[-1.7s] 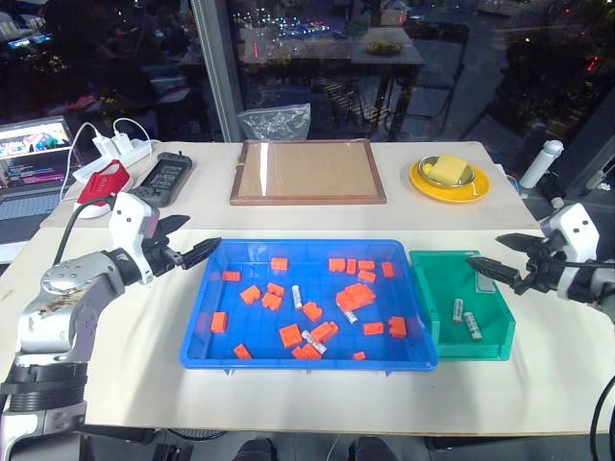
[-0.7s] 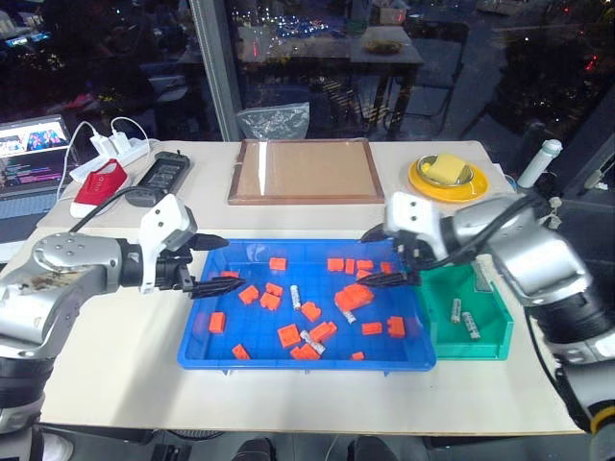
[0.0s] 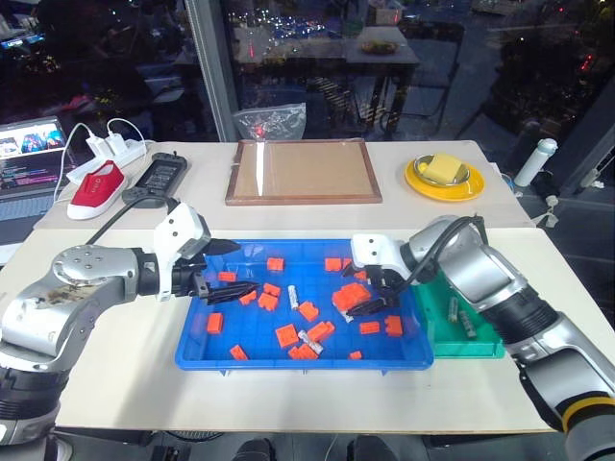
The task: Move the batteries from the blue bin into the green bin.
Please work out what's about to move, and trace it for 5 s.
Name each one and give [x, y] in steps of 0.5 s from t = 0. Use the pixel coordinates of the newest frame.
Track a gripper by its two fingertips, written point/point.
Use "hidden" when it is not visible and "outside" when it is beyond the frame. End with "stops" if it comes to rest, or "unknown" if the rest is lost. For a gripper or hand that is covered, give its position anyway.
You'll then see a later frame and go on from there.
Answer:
white battery: [343, 312] [338, 315] [333, 317] [332, 318] [332, 318] [331, 318] [354, 279] [386, 252] [456, 270] [436, 284] [437, 290]
large orange block: [351, 297] [359, 283] [367, 269] [367, 266] hidden [365, 266] [367, 267] [368, 268] [362, 266] [362, 266] hidden
left gripper: [241, 246]/[259, 285] [246, 247]/[264, 287] [252, 249]/[269, 288] [256, 249]/[273, 288] [255, 247]/[272, 286] [248, 243]/[266, 281] [248, 239]/[266, 277] [252, 234]/[269, 272] [273, 225]/[286, 263] [261, 229]/[277, 265] [248, 234]/[264, 273]
right gripper: [341, 275]/[346, 313] [358, 262]/[359, 297] [374, 249]/[372, 281] [363, 256]/[363, 295] [332, 292]/[334, 329] [329, 293]/[331, 331] [358, 266]/[357, 289] [396, 249]/[392, 259] [469, 269]/[462, 279] [451, 230]/[442, 264] [351, 282]/[358, 327]

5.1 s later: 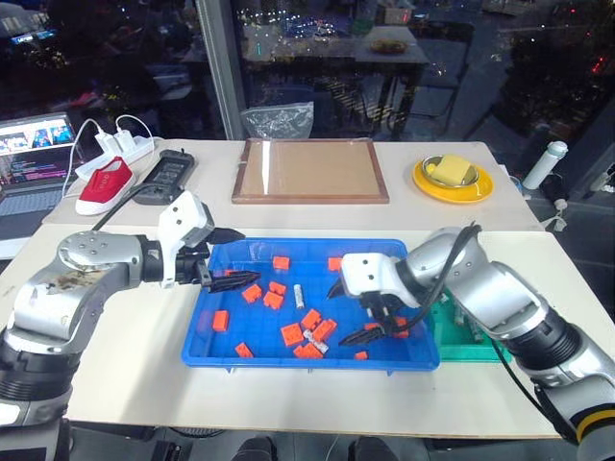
white battery: [315, 342] [311, 341] [311, 341] [311, 341] [311, 341] [313, 338] [322, 327] [381, 268] [427, 264] [442, 279] hidden
long orange block: [324, 330] [320, 329] [336, 299] [350, 279] [355, 278] hidden hidden [359, 279] [356, 278] [351, 277] [351, 277]
small orange block: [311, 320] [307, 319] [306, 319] [305, 319] [305, 319] [306, 318] [305, 315] [308, 314] [305, 313] stops
left gripper: [246, 235]/[261, 275] [247, 259]/[259, 303] [246, 264]/[259, 306] [247, 266]/[260, 308] [250, 266]/[262, 308] [252, 266]/[265, 309] [253, 262]/[266, 305] [258, 258]/[269, 301] [262, 256]/[273, 299] [250, 241]/[264, 281] [212, 254]/[229, 292]
right gripper: [327, 298]/[338, 344] [307, 303]/[322, 342] [328, 285]/[335, 308] [338, 261]/[337, 284] [327, 283]/[326, 316] [317, 318]/[318, 348] [326, 318]/[326, 332] [389, 262]/[385, 273] [437, 259]/[431, 270] [437, 217]/[427, 242] [354, 227]/[346, 261]

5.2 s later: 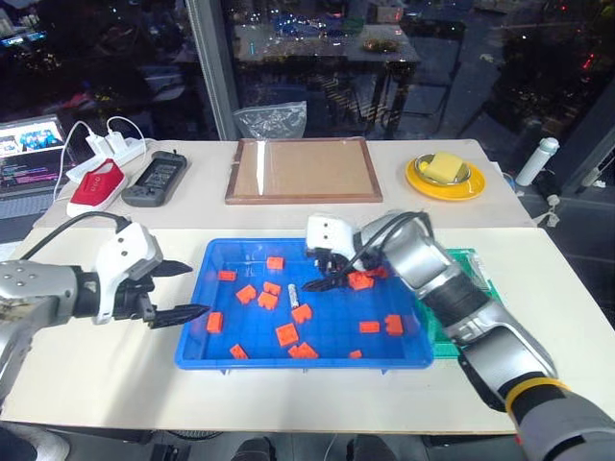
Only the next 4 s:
white battery: [293, 296] [288, 294] [281, 291] [271, 291] [266, 292] hidden hidden hidden hidden
small orange block: [302, 313] [307, 319] [312, 326] stops
left gripper: [193, 269]/[210, 307] [191, 272]/[208, 311] [193, 273]/[210, 313] [199, 269]/[214, 309] [194, 267]/[210, 306] [191, 271]/[208, 311] [194, 267]/[209, 307] [220, 251]/[234, 292] [244, 243]/[254, 282]
right gripper: [306, 255]/[301, 288] [295, 273]/[294, 297] [290, 286]/[288, 299] [308, 284]/[307, 292] [275, 261]/[270, 284] [270, 278]/[268, 291] [283, 279]/[282, 287] [374, 225]/[367, 234] [430, 270]/[423, 279]

